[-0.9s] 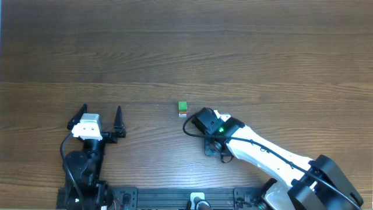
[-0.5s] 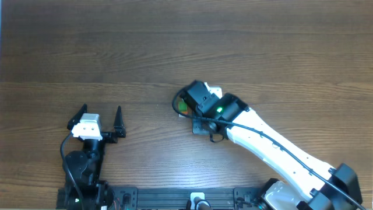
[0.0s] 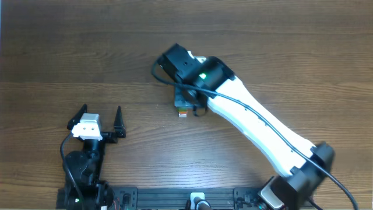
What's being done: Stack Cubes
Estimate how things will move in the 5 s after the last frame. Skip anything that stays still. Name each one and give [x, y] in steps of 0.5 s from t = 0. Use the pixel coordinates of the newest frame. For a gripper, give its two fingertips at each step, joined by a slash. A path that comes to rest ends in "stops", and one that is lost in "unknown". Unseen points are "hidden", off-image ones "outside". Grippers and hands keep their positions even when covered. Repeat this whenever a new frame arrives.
right gripper: [186, 98]/[196, 98] [180, 98]/[190, 98] [178, 100]/[188, 100] [177, 101]/[187, 101] [177, 102]/[187, 102] [177, 103]/[187, 103] [172, 103]/[192, 103] [167, 103]/[197, 103] [164, 98]/[200, 98] [165, 86]/[202, 86] [229, 68]/[267, 68]

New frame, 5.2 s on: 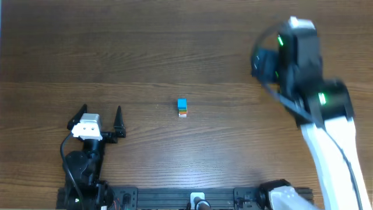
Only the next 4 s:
right gripper: [255, 61]/[294, 61] [267, 101]/[304, 100] [257, 113]/[294, 113] [258, 115]/[293, 116] [255, 112]/[291, 111] [253, 109]/[288, 106] stops

